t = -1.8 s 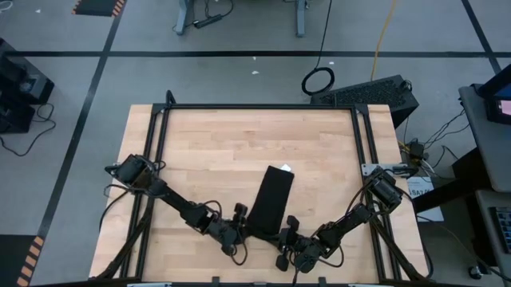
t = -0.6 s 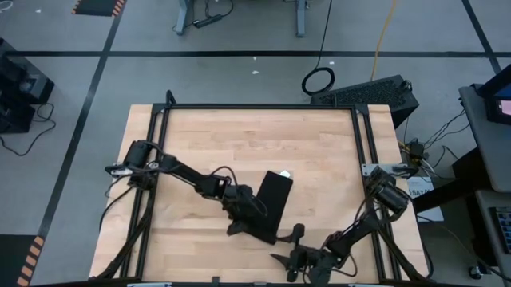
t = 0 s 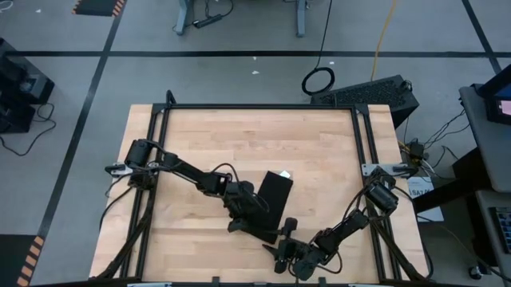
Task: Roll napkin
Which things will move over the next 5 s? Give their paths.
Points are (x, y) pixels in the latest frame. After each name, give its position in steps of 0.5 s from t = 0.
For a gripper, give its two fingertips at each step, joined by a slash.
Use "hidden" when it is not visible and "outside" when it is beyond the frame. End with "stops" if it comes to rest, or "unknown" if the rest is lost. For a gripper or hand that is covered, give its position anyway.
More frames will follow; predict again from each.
robot's left gripper: (247, 231)/(247, 232) (248, 230)/(248, 231) (246, 223)/(244, 231) (248, 222)/(243, 235) (251, 222)/(246, 234) (250, 225)/(250, 227) (247, 232)/(246, 234) (244, 231)/(244, 233) (246, 231)/(245, 233) (249, 230)/(248, 232) (256, 213)/(251, 223)
robot's right gripper: (262, 243)/(265, 230) (264, 240)/(267, 231) (265, 238)/(266, 233) (266, 238)/(267, 234) (266, 238)/(267, 234) (266, 238)/(267, 234) (273, 245)/(275, 232) (267, 255)/(270, 241) (260, 246)/(265, 232) (263, 240)/(264, 238) (264, 236)/(264, 236)

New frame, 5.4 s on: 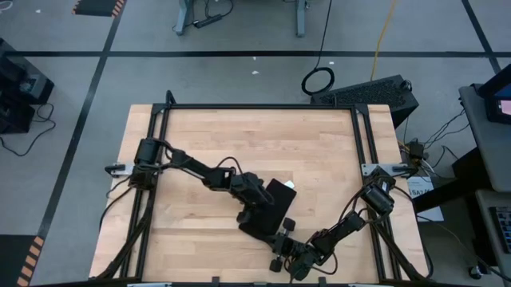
black cloth napkin: (267, 210) (259, 209) (252, 207) (244, 205) (246, 205) (248, 206) stops
robot's left gripper: (266, 208)/(264, 214) (252, 203)/(252, 204) (241, 201)/(241, 203) (224, 217)/(223, 227) (224, 220)/(222, 233) (229, 225)/(228, 227) (230, 233)/(230, 233) (235, 231)/(235, 231) stops
robot's right gripper: (263, 238)/(263, 238) (256, 230)/(256, 230) (245, 231)/(245, 230) (243, 232)/(243, 232) (244, 232)/(245, 231) (245, 232)/(245, 231) (249, 242)/(250, 232) (268, 254)/(268, 239) (256, 248)/(257, 236) (252, 237)/(253, 225) (252, 234)/(253, 223)

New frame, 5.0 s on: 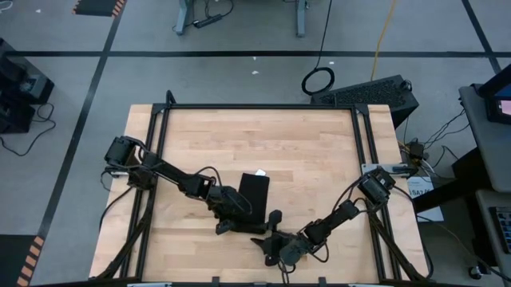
robot's left gripper: (235, 227)/(235, 228) (235, 227)/(235, 227) (236, 225)/(236, 225) (236, 224)/(236, 224) (236, 224)/(236, 224) (236, 222)/(236, 224) (241, 211)/(237, 224) (240, 215)/(236, 228) stops
robot's right gripper: (252, 234)/(253, 223) (252, 243)/(252, 232) (251, 246)/(250, 235) (252, 239)/(252, 229) (252, 233)/(253, 223) stops

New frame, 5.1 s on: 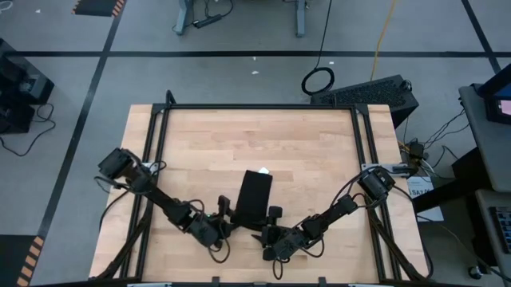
black cloth napkin: (252, 200) (252, 202) (251, 205) (251, 207) (248, 207) stops
robot's left gripper: (242, 215)/(239, 226) (243, 217)/(243, 219) (243, 224)/(242, 226) (241, 226)/(241, 228) (241, 226)/(241, 227) (239, 228)/(238, 233) (234, 218)/(232, 231) (233, 228)/(231, 241) (235, 221)/(234, 234) (237, 217)/(235, 229) (237, 225)/(236, 227)
robot's right gripper: (254, 231)/(256, 221) (255, 232)/(256, 221) (267, 241)/(268, 230) (260, 242)/(261, 229) (257, 233)/(257, 222) (257, 226)/(258, 226) (255, 228)/(255, 227) (250, 228)/(250, 227) stops

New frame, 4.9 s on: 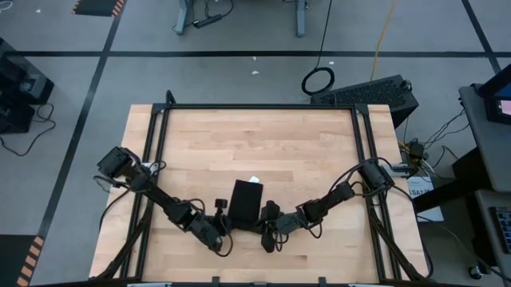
black cloth napkin: (245, 206) (248, 210) (245, 216) (246, 214) (245, 214) (245, 214) (244, 214) (241, 214) (237, 214) (233, 214) (231, 214)
robot's left gripper: (236, 224)/(236, 226) (237, 229)/(236, 231) (235, 234)/(235, 236) (235, 232)/(235, 233) (234, 232)/(234, 234) (234, 231)/(234, 233) (235, 231)/(235, 233) (230, 231)/(228, 240) (231, 227)/(227, 242) (229, 223)/(226, 240) (229, 220)/(229, 233)
robot's right gripper: (249, 229)/(249, 227) (262, 232)/(263, 219) (261, 253)/(260, 241) (249, 247)/(250, 235) (246, 237)/(247, 227) (249, 239)/(250, 224) (249, 235)/(250, 224) (249, 234)/(250, 226) (246, 232)/(247, 228) (241, 232)/(242, 228) (240, 230)/(241, 228)

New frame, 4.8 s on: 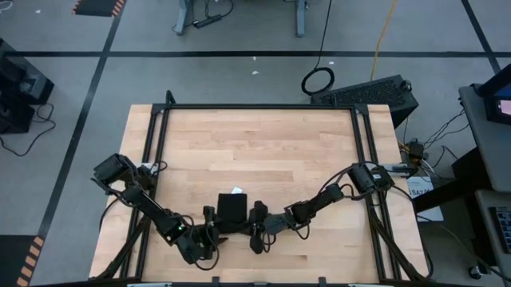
black cloth napkin: (232, 214) (230, 214) (227, 216) (231, 216) (237, 217) (242, 217) (242, 217) (240, 217) (239, 217) (238, 218) (235, 219)
robot's left gripper: (229, 221)/(228, 238) (230, 223)/(230, 234) (225, 231)/(225, 233) (227, 241)/(226, 243) (233, 236)/(233, 239) (240, 229)/(240, 232) (238, 230)/(238, 233) (236, 230)/(236, 233) (235, 232)/(235, 234) (235, 232)/(235, 235) (224, 226)/(223, 238)
robot's right gripper: (240, 230)/(241, 228) (240, 231)/(241, 229) (246, 238)/(246, 231) (234, 217)/(236, 209) (244, 216)/(244, 216) (258, 215)/(260, 209) (253, 235)/(255, 227) (245, 244)/(248, 228) (245, 243)/(249, 227) (242, 236)/(243, 226) (242, 234)/(242, 232)

